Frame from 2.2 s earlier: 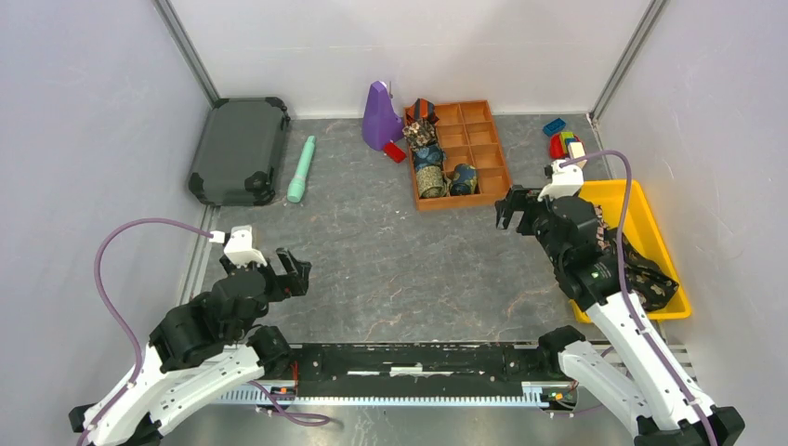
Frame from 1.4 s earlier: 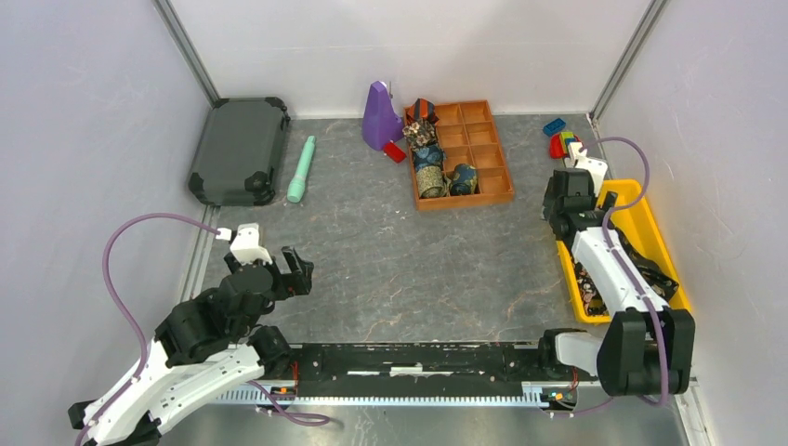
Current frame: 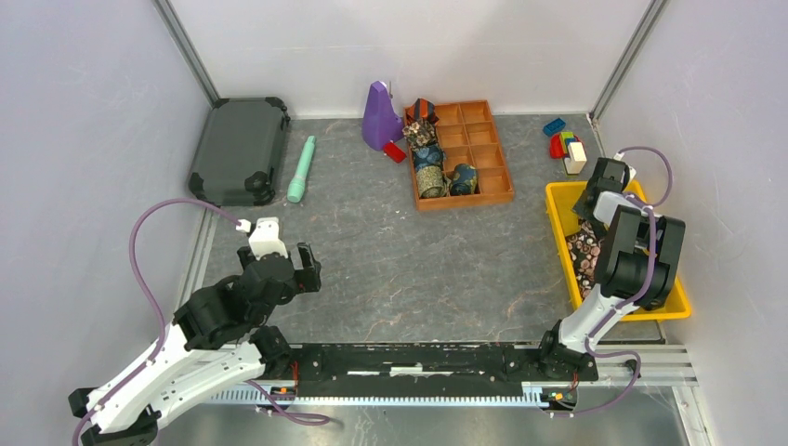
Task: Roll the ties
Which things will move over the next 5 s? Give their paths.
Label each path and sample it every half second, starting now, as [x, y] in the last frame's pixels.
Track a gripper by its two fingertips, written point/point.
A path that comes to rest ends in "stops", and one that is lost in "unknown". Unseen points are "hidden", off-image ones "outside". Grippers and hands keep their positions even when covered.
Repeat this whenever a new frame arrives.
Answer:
black floral tie: [590, 254] [591, 250] [593, 229] [570, 202] [501, 199] [403, 243] [394, 250] [410, 262] [406, 274] stops
robot's left gripper: [282, 266]/[318, 263] [282, 266]/[318, 263] [281, 266]/[317, 263] [280, 266]/[316, 263] [280, 266]/[316, 263] [279, 266]/[315, 263] [285, 263]/[320, 262] [252, 254]/[283, 248] [263, 260]/[296, 253] [334, 271]/[363, 271] [358, 281]/[379, 282]
robot's right gripper: [584, 213]/[591, 217] [595, 201]/[595, 201] [601, 152]/[601, 152] [579, 99]/[579, 99] [467, 105]/[467, 105] [354, 203]/[354, 203] [343, 212]/[343, 212] [310, 301]/[326, 278] [383, 239]/[409, 226] [454, 243]/[471, 240] [468, 238]/[479, 238]

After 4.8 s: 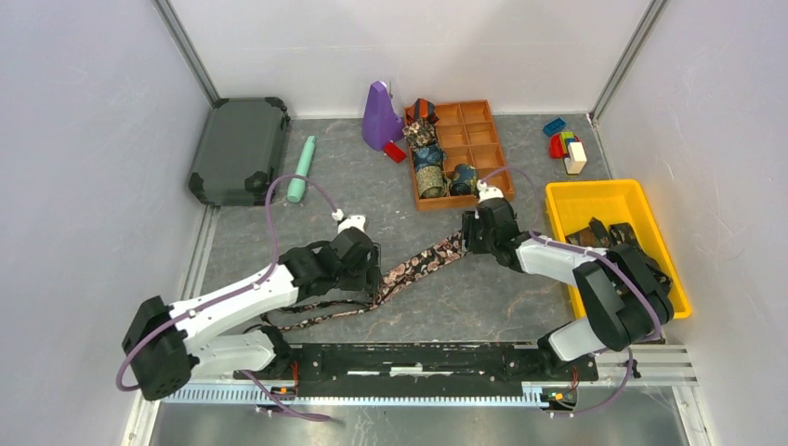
black floral tie: [406, 274] [412, 272] [419, 273] [424, 276] stops
robot's left gripper: [355, 279]/[380, 280] [358, 297]/[367, 298] [340, 296]/[350, 295] [373, 290]/[391, 293] [384, 295]/[399, 300] [377, 293]/[388, 299] [375, 288]/[395, 300] [376, 284]/[394, 295] [379, 284]/[385, 288] [389, 283]/[389, 283] [383, 273]/[383, 273]
robot's right gripper: [461, 241]/[475, 240] [480, 242]/[490, 244] [493, 252]/[505, 255] [487, 253]/[502, 254] [448, 268]/[461, 263] [419, 274]/[431, 269] [414, 280]/[425, 274] [413, 279]/[425, 273] [415, 277]/[427, 271] [407, 271]/[418, 265] [411, 263]/[422, 257]

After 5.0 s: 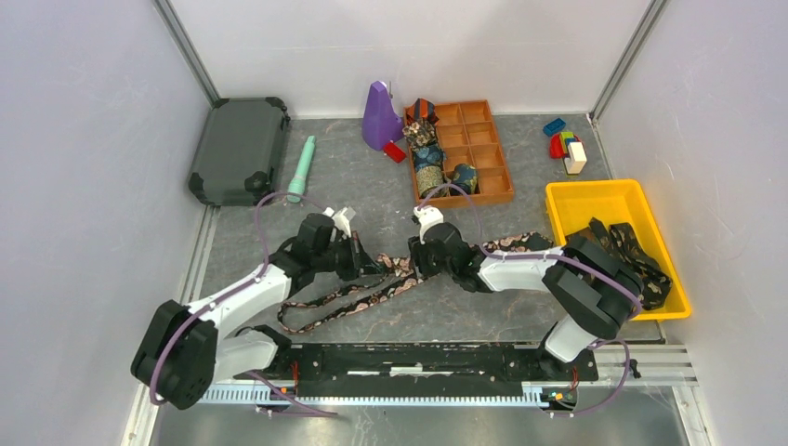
black floral tie: [426, 271] [426, 270] [426, 270] [426, 270] [422, 268] [415, 265] [408, 262] stops
robot's left gripper: [382, 272]/[382, 272] [365, 259]/[366, 257] [339, 245]/[357, 241] [355, 273]/[374, 282] [365, 270]/[375, 279] [352, 255]/[352, 255] [327, 247]/[327, 247] stops
robot's right gripper: [412, 262]/[423, 257] [429, 260]/[440, 255] [433, 270]/[448, 261] [424, 308]/[436, 290] [423, 310]/[434, 291] [411, 322]/[419, 300] [351, 330]/[354, 302] [343, 306]/[349, 283] [438, 228]/[458, 225] [452, 229]/[466, 229] [459, 227]/[459, 227]

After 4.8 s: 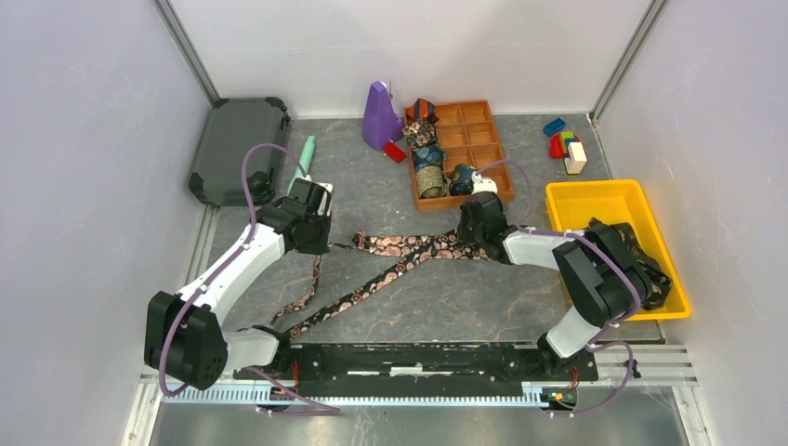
black floral tie: [406, 261] [408, 260] [418, 255] [429, 249] [440, 244] [435, 249] [438, 249] [442, 247] [452, 246] [458, 242] [455, 239]
robot's left gripper: [323, 251]/[323, 251] [322, 251]/[322, 251] [320, 250]/[320, 250] [309, 248]/[309, 248] [289, 248]/[289, 248] [295, 249]/[295, 249] [290, 249]/[290, 249] [323, 239]/[323, 239] [359, 221]/[359, 221] [359, 206]/[359, 206] [323, 217]/[333, 208]
robot's right gripper: [459, 228]/[460, 228] [472, 221]/[472, 221] [575, 194]/[575, 194] [634, 203]/[634, 203] [632, 201]/[632, 201] [539, 186]/[557, 189] [424, 238]/[432, 235] [419, 247]/[425, 245] [436, 238]/[445, 233] [453, 246]/[460, 244] [471, 239]/[477, 238]

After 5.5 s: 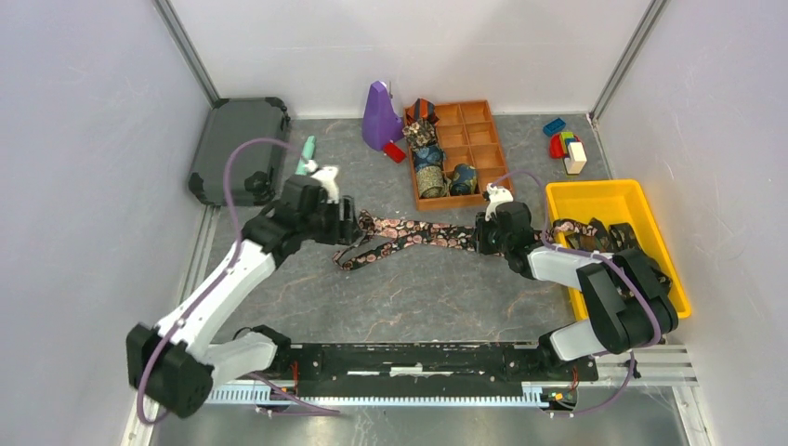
robot's left gripper: [338, 229]/[360, 232] [365, 230]/[384, 241] [356, 245]/[356, 245] [333, 200]/[333, 200] [298, 209]/[298, 207] [264, 206]/[266, 194] [337, 195]/[347, 193] [362, 217]/[370, 217] [355, 237]/[362, 236] [334, 242]/[353, 239] [339, 270]/[367, 262]

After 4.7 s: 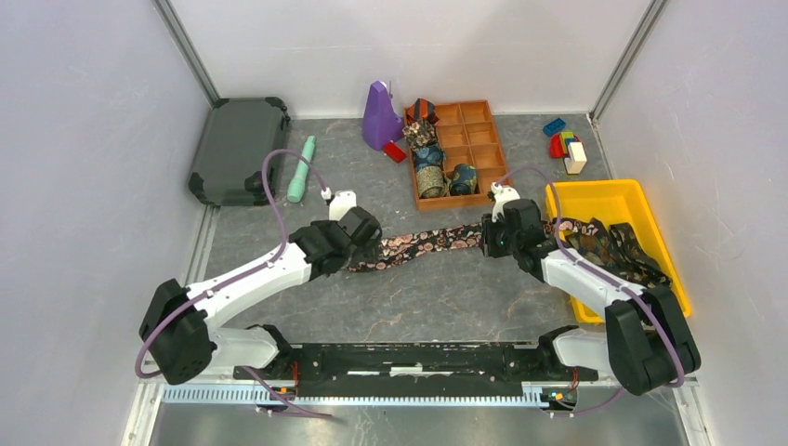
black floral tie: [451, 239] [451, 239] [452, 239] [453, 237] [448, 236] [437, 237] [427, 238] stops
robot's left gripper: [334, 253]/[368, 249] [338, 280]/[362, 268] [346, 270]/[362, 256] [348, 267]/[363, 254] [351, 263]/[359, 256] [341, 246]/[341, 246] [300, 247]/[300, 247] [277, 279]/[283, 249] [306, 254]/[321, 231] [352, 233]/[368, 214] [367, 244]/[380, 226]

